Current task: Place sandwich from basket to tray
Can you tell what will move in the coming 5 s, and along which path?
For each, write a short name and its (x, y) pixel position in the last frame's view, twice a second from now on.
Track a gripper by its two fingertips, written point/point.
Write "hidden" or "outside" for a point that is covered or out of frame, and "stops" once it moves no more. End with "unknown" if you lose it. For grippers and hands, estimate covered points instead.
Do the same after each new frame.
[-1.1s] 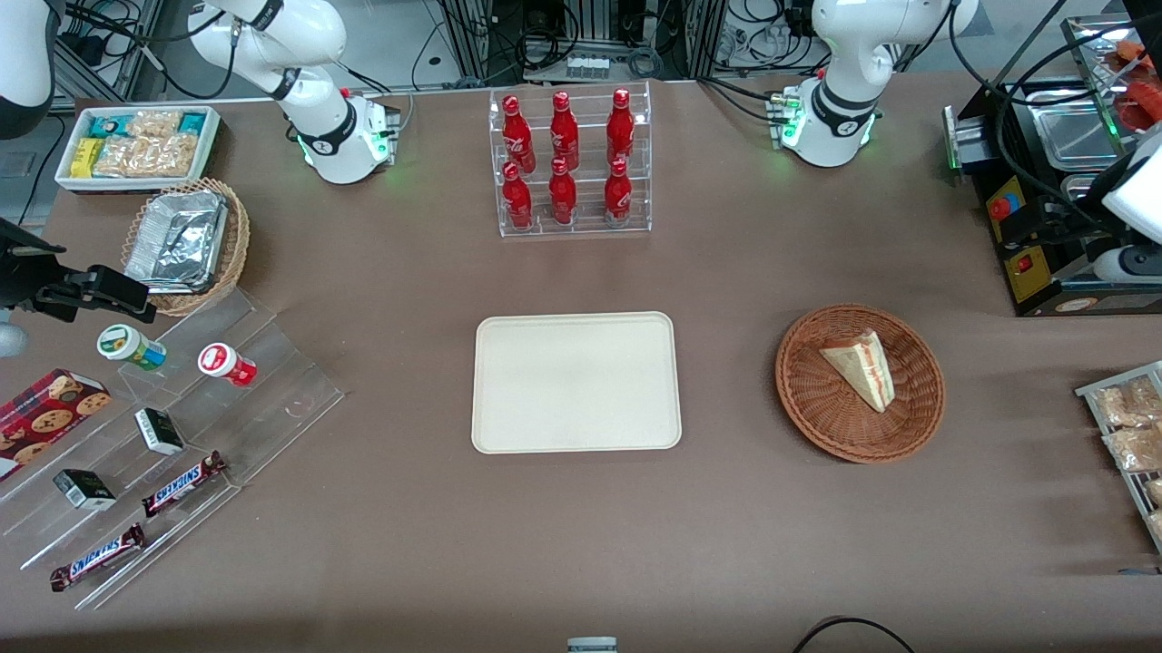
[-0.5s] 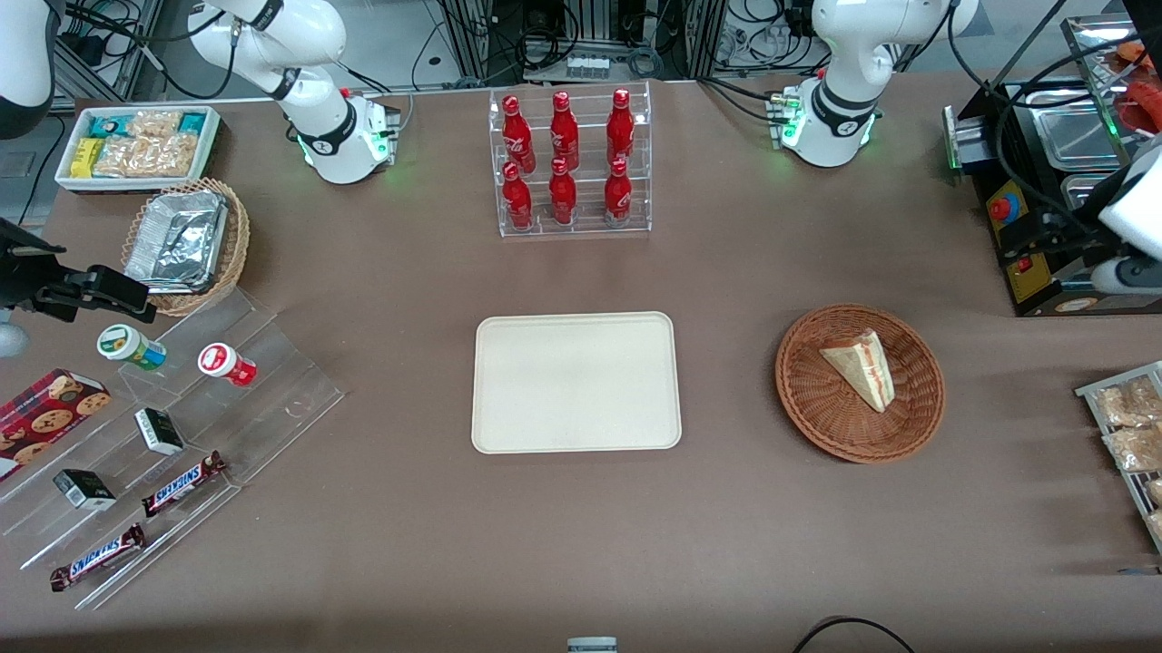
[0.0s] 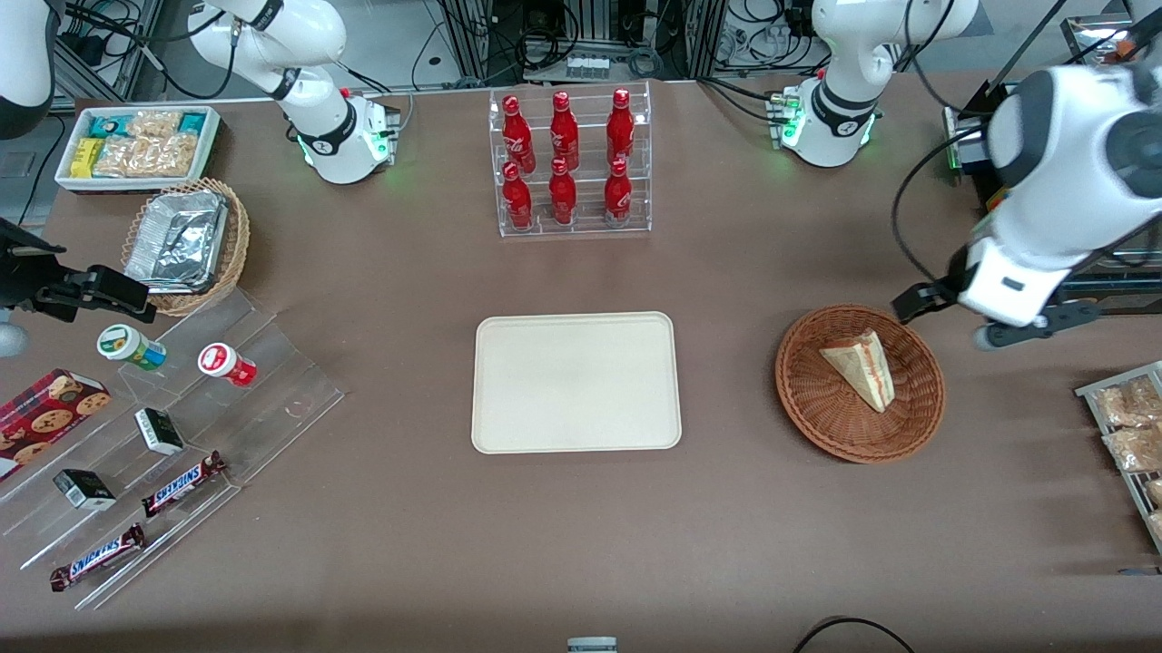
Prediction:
triangular sandwich: (862, 368) (862, 368) (862, 368) (862, 368) (862, 368) (861, 369) (842, 361) (757, 365) (692, 372) (628, 379) (626, 380)
gripper: (908, 317)/(969, 299) (877, 328)/(928, 305) (867, 345)/(911, 320) (854, 365)/(895, 339) (850, 367)/(888, 341) (856, 366)/(869, 355) (842, 344)/(854, 338) (747, 337)/(758, 334) (665, 356)/(676, 356) (629, 366)/(639, 366) (625, 367)/(635, 367)

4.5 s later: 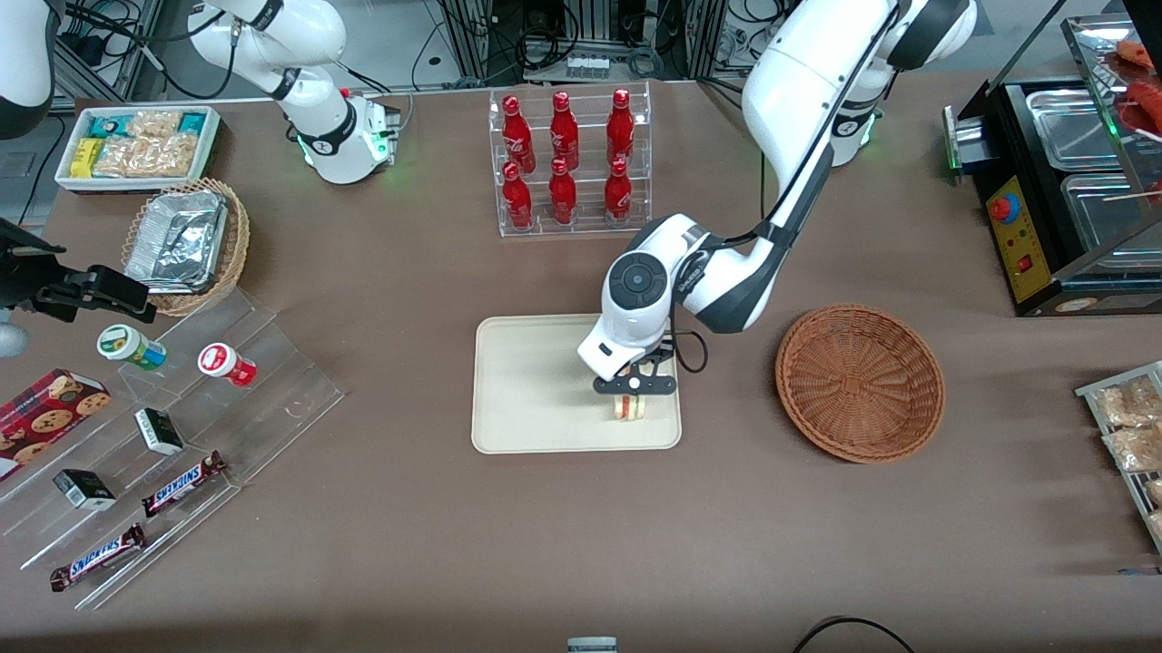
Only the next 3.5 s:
gripper: (629, 366)/(639, 366) (625, 367)/(635, 367) (611, 369)/(634, 369) (597, 368)/(645, 368) (592, 384)/(643, 384) (660, 407)/(716, 401) (773, 408)/(835, 400) (862, 363)/(929, 356)

